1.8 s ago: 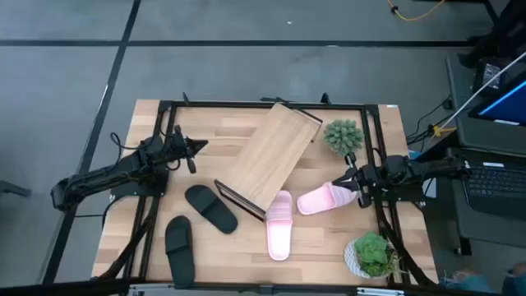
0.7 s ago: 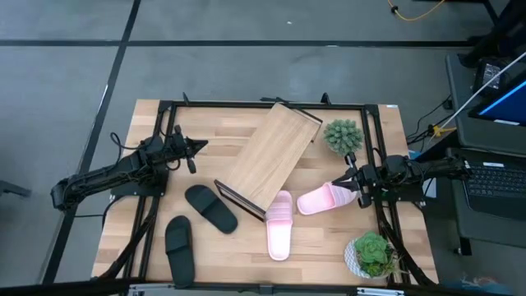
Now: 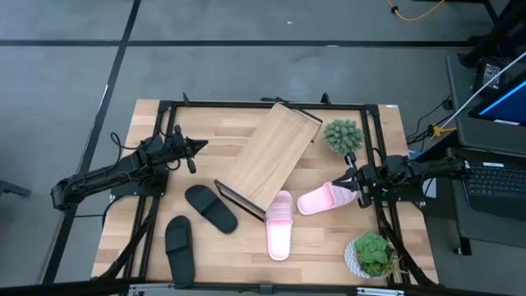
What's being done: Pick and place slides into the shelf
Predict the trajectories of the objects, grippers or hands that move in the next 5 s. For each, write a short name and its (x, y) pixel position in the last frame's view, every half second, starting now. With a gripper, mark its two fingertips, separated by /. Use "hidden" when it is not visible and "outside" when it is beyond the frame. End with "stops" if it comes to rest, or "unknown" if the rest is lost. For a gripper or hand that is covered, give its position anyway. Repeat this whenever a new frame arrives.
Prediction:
robot's left gripper: (209, 142)/(209, 142) (209, 142)/(209, 142) (209, 142)/(209, 142) (209, 142)/(209, 142) (209, 142)/(209, 142) (209, 142)/(209, 142) (209, 142)/(209, 142) (212, 155)/(212, 155) stops

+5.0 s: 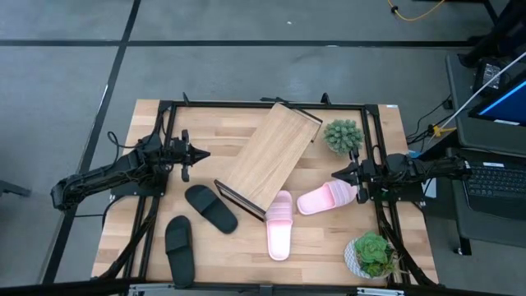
robot's right gripper: (332, 176)/(332, 175) (332, 173)/(332, 173) (344, 159)/(344, 159) (351, 170)/(351, 170) (348, 182)/(349, 182) (345, 185)/(350, 183) (342, 191)/(350, 188) (339, 194)/(346, 191) (333, 194)/(339, 191) stops

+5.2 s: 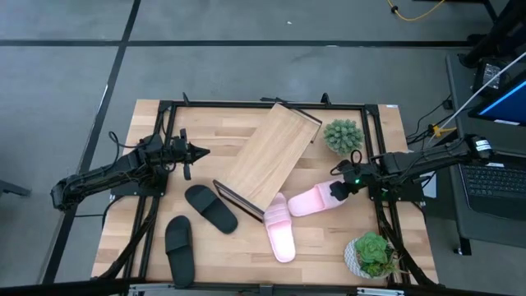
pink slide sandal: (318, 199) (316, 199) (314, 199) (313, 194) (320, 181) (327, 171) (331, 162) (331, 151) (313, 142) (297, 140) (282, 144)
robot's right gripper: (331, 195)/(337, 193) (332, 195)/(335, 193) (333, 195)/(333, 195) (331, 188)/(331, 188) (336, 177)/(336, 177) (343, 168)/(343, 168) (345, 162)/(345, 162) (351, 151)/(351, 151) (327, 144)/(327, 144) (308, 142)/(308, 142) (291, 146)/(291, 146)

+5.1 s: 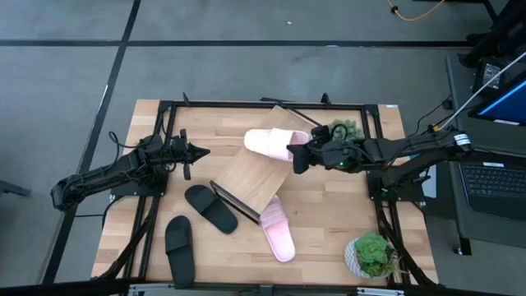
pink slide sandal: (279, 145) (263, 159) (260, 160) (254, 164) (243, 173) (239, 179) (241, 176) (241, 177) (240, 179) (239, 182) (237, 183)
robot's right gripper: (288, 147)/(288, 147) (275, 163)/(275, 163) (273, 169)/(273, 169) (266, 169)/(266, 169) (255, 179)/(255, 179) (255, 183)/(255, 183) (255, 181)/(255, 181) (256, 183)/(256, 183) (254, 188)/(256, 186) (250, 193)/(253, 190) (249, 196)/(252, 194)

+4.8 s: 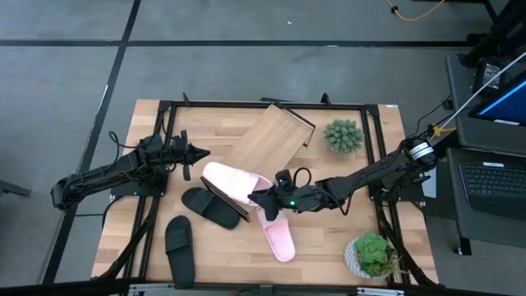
robot's right gripper: (249, 196)/(252, 194) (249, 197)/(252, 194) (251, 192)/(254, 190) (254, 191)/(258, 188) (260, 190)/(263, 185) (271, 188)/(273, 181) (280, 191)/(281, 183) (296, 204)/(296, 199) (300, 214)/(300, 211) (298, 217)/(298, 214) (293, 223)/(292, 214)

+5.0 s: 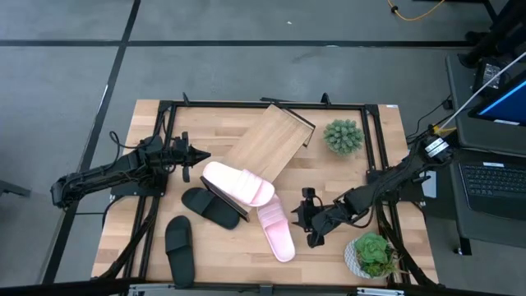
pink slide sandal: (276, 227) (276, 227) (276, 227) (277, 226) (279, 225) (292, 217) (305, 208) (312, 192) (307, 163) (291, 136) (281, 126)
robot's left gripper: (211, 155)/(211, 155) (211, 156)/(211, 156) (211, 156)/(211, 156) (211, 156)/(211, 156) (211, 152)/(211, 152) (210, 145)/(210, 145) (206, 142)/(206, 142) (206, 142)/(206, 142) (207, 143)/(207, 143) (213, 146)/(213, 146) (217, 140)/(217, 140)
robot's right gripper: (293, 223)/(292, 214) (283, 221)/(283, 211) (282, 220)/(282, 210) (281, 217)/(280, 209) (281, 213)/(281, 213) (293, 205)/(293, 204) (305, 194)/(305, 194) (316, 180)/(316, 179) (315, 146)/(315, 146) (303, 121)/(304, 121) (291, 110)/(292, 109)

